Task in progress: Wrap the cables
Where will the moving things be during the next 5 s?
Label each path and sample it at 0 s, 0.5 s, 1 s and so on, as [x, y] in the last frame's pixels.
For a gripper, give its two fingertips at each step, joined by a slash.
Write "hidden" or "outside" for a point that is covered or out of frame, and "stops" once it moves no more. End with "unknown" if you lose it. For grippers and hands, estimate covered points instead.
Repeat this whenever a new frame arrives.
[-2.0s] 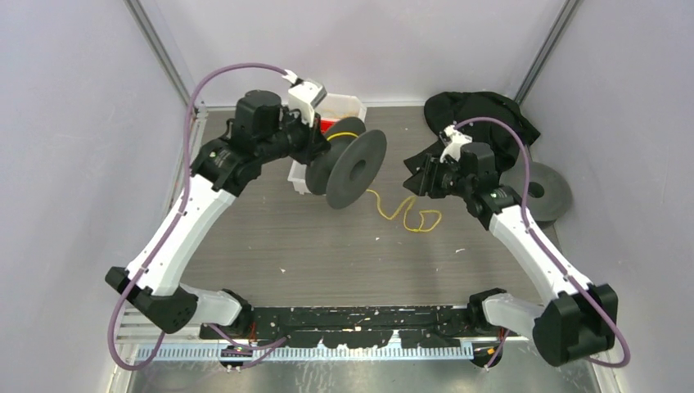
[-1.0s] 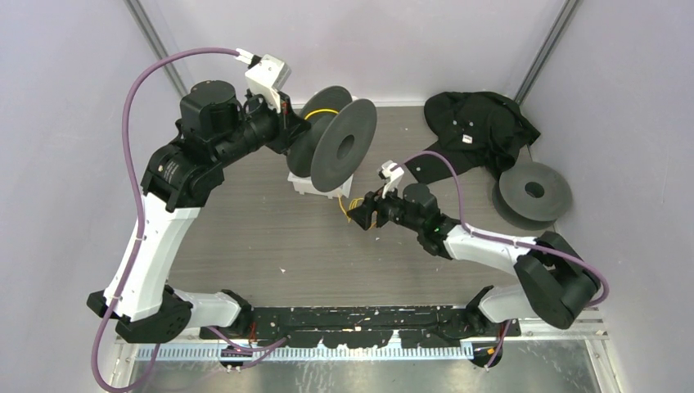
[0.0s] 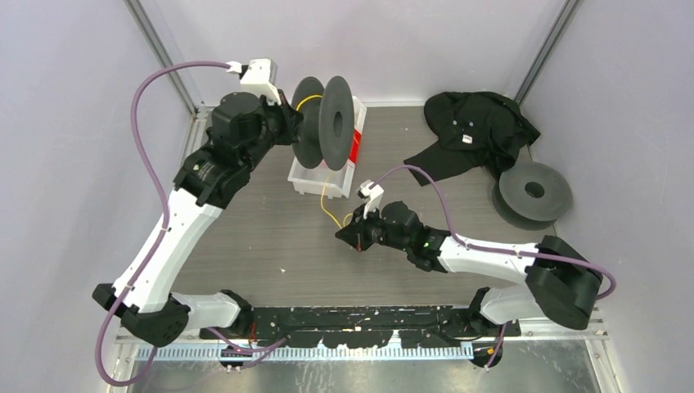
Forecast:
dark grey spool: [323, 123] [329, 147] [334, 172] [339, 185] [342, 181] [339, 149] [339, 142] [341, 140] [342, 137] stops
thin yellow cable: [327, 185] [348, 183] [369, 182] [378, 191] [371, 205] [336, 205] [358, 178] [338, 199] [342, 190] [354, 195] [356, 185]
robot's left gripper: [298, 113]/[299, 113] [305, 132]/[306, 132] [317, 158]/[318, 158] [328, 181]/[329, 181] [324, 156]/[325, 157] [315, 131]/[316, 131] [313, 124]/[315, 125] [315, 123]/[316, 124] [314, 120]/[315, 121] stops
robot's right gripper: [337, 234]/[337, 234] [329, 218]/[329, 218] [363, 170]/[363, 170] [391, 161]/[391, 161] [386, 196]/[405, 184] [372, 212]/[390, 199] [366, 213]/[383, 201] [359, 212]/[377, 202] [361, 208]/[380, 200] [377, 217]/[397, 208] [366, 223]/[386, 214]

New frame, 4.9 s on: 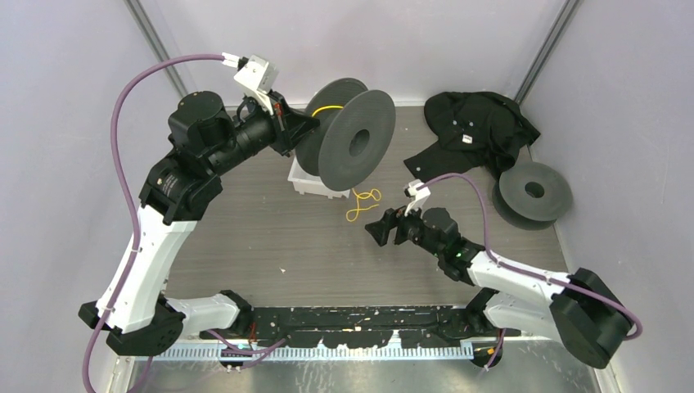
dark grey spool: [345, 135] [344, 134] [341, 126] [330, 130] [325, 152] [325, 182] [330, 206] [338, 185] [349, 153] [348, 136] [351, 131]
thin yellow cable: [357, 183] [351, 193] [340, 198] [324, 210] [336, 191] [356, 171] [371, 178] [369, 188] [379, 178] [359, 172] [371, 152]
robot's left gripper: [317, 118]/[318, 118] [317, 118]/[318, 118] [314, 115]/[315, 115] [305, 117]/[306, 117] [310, 135]/[311, 135] [315, 162]/[316, 163] [322, 187]/[323, 188] [320, 166]/[321, 167] [327, 134]/[328, 135] [323, 122]/[324, 122] [325, 117]/[327, 117]
robot's right gripper: [367, 226]/[387, 216] [359, 206]/[379, 201] [351, 203]/[351, 202] [323, 244]/[323, 244] [340, 193]/[340, 193] [382, 148]/[382, 148] [405, 150]/[405, 150] [392, 182]/[396, 179] [389, 198]/[406, 190] stops

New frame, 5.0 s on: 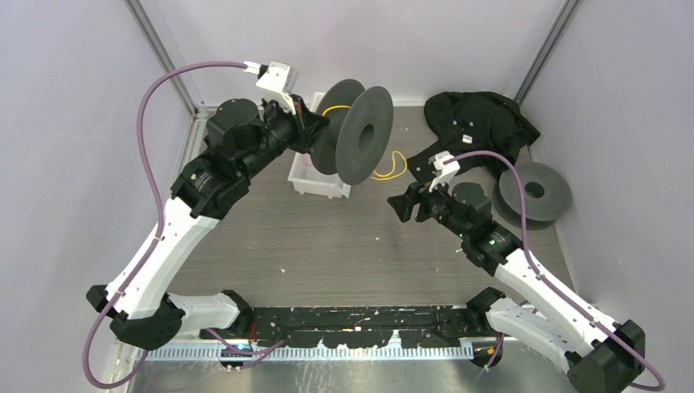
dark grey spool: [351, 131] [352, 131] [354, 130] [356, 126] [345, 118] [342, 154] [340, 187] [339, 197] [344, 182] [350, 164] [348, 146]
thin yellow cable: [371, 152] [372, 151] [370, 154] [370, 157] [345, 174] [345, 177] [362, 163] [369, 176] [374, 172] [372, 165] [354, 160]
robot's left gripper: [325, 117]/[327, 117] [326, 117]/[327, 117] [328, 115]/[329, 115] [328, 111]/[329, 112] [324, 107]/[325, 107] [324, 133]/[326, 134] [332, 161]/[334, 162] [336, 168]/[337, 169] [334, 148]/[335, 149] [335, 131]/[336, 132] [322, 125]/[323, 125]
robot's right gripper: [389, 199]/[409, 191] [389, 183]/[410, 181] [387, 170]/[401, 175] [389, 180]/[389, 180] [359, 211]/[359, 211] [338, 198]/[338, 198] [377, 139]/[377, 139] [388, 172]/[388, 172] [393, 184]/[398, 182] [387, 183]/[387, 183] [369, 191]/[369, 191]

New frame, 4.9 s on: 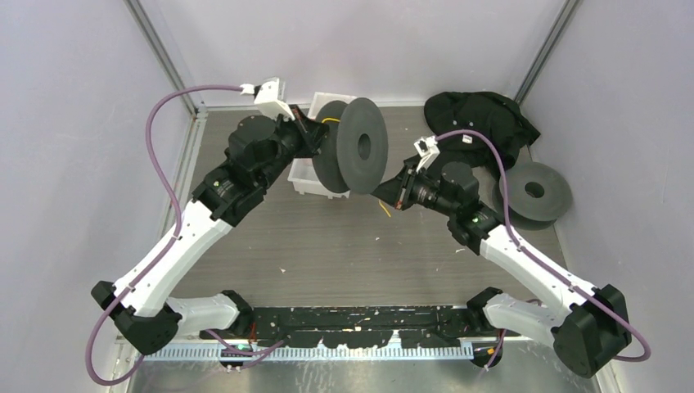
dark grey spool: [350, 145] [332, 151] [332, 146] [331, 138] [331, 126] [334, 124] [335, 126] [336, 127] stops
thin yellow cable: [356, 160] [341, 167] [349, 150] [355, 132] [354, 121] [352, 118] [351, 119] [351, 119] [351, 121] [350, 124] [344, 135]
robot's left gripper: [324, 124]/[326, 124] [304, 133]/[305, 132] [300, 135]/[301, 134] [302, 119]/[303, 118] [298, 97]/[299, 96] [303, 102]/[305, 102] [305, 103]/[306, 102] [306, 104]/[308, 103] [306, 105]/[307, 104] [305, 105]/[306, 105] [302, 110]/[303, 109]
robot's right gripper: [371, 190]/[371, 190] [353, 196]/[353, 196] [343, 198]/[352, 196] [386, 192]/[406, 186] [405, 173]/[429, 173] [388, 152]/[412, 149] [387, 144]/[401, 143] [389, 144]/[400, 143] [390, 147]/[398, 147] [393, 152]/[393, 152] [366, 181]/[366, 181]

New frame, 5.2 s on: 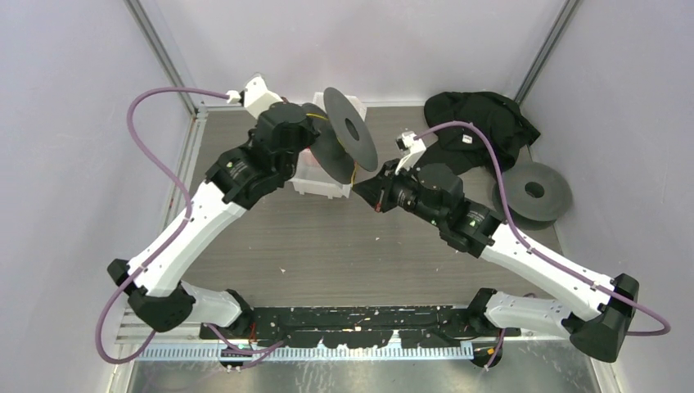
dark grey spool: [339, 136] [349, 155] [354, 165] [356, 169] [360, 181] [363, 198] [365, 203] [364, 201] [366, 206] [376, 212] [378, 216]
thin yellow cable: [339, 142] [350, 152] [357, 153] [362, 153] [365, 170] [367, 196] [368, 206] [367, 204] [371, 209] [380, 216] [382, 219]
robot's left gripper: [308, 119]/[309, 118] [326, 127]/[328, 127] [347, 138]/[348, 139] [356, 139]/[357, 139] [343, 156]/[345, 156] [346, 175]/[348, 175] [349, 176]/[350, 176] [362, 175]/[363, 175] [356, 174]/[358, 174] [354, 189]/[355, 188] [352, 196]/[353, 195]
robot's right gripper: [355, 187]/[355, 187] [348, 175]/[348, 175] [349, 187]/[349, 187] [348, 196]/[349, 195] [358, 195]/[358, 195] [364, 191]/[364, 191] [362, 195]/[362, 195] [363, 206]/[363, 206] [366, 199]/[366, 199] [376, 193]/[376, 193] [374, 201]/[374, 201]

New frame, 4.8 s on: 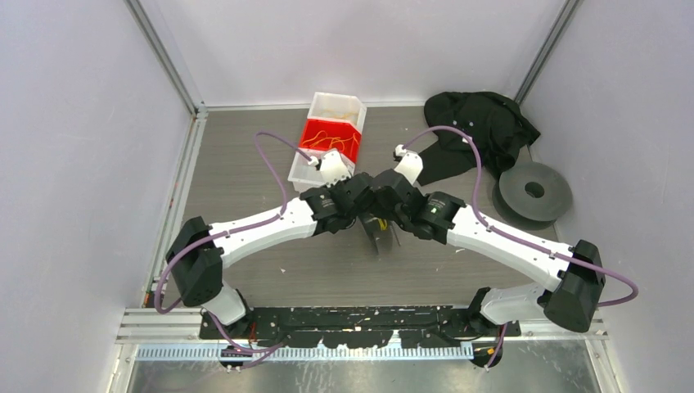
dark grey spool: [378, 216] [378, 215] [373, 206] [371, 208] [372, 208] [374, 208] [380, 211] [391, 210] [402, 204] [406, 200] [407, 200]
thin yellow cable: [382, 221] [383, 214] [378, 210] [377, 212] [379, 211] [381, 213] [389, 219] [399, 220] [409, 217] [414, 216] [417, 216]
robot's left gripper: [352, 196]/[353, 196] [354, 192]/[356, 192] [347, 183]/[349, 183] [346, 188]/[347, 188] [358, 182]/[359, 182] [369, 175]/[370, 175] [378, 188]/[392, 195] [387, 197]/[410, 207] [373, 188]/[402, 192] [362, 202]/[389, 201] [369, 213]/[393, 210]
robot's right gripper: [375, 200]/[375, 200] [379, 200]/[380, 200] [402, 213]/[402, 213] [401, 215]/[401, 215] [391, 206]/[391, 206] [396, 209]/[397, 209] [411, 215]/[411, 215] [416, 222]/[417, 222] [422, 220]/[422, 220] [434, 222]/[435, 222] [443, 225]/[443, 225]

